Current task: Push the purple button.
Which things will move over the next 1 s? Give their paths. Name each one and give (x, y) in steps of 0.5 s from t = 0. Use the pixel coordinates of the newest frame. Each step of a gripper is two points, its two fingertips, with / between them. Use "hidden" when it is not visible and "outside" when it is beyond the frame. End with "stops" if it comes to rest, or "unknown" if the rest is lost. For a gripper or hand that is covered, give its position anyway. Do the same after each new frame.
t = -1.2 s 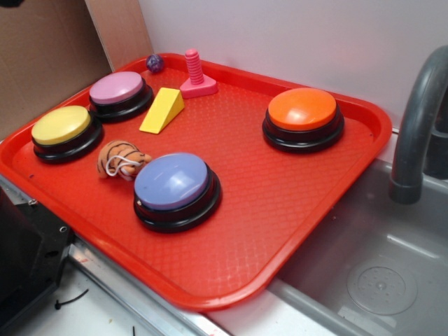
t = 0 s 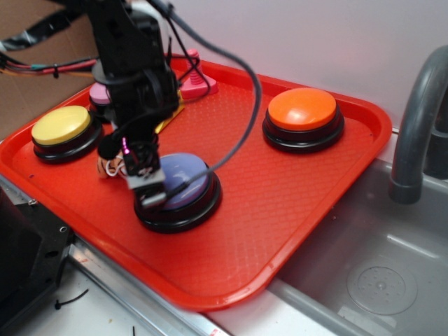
purple button with black base: (177, 192) (191, 186) (204, 179)
robot's right gripper: (133, 156)/(146, 198) (154, 173)/(167, 213) (124, 113)/(140, 148)

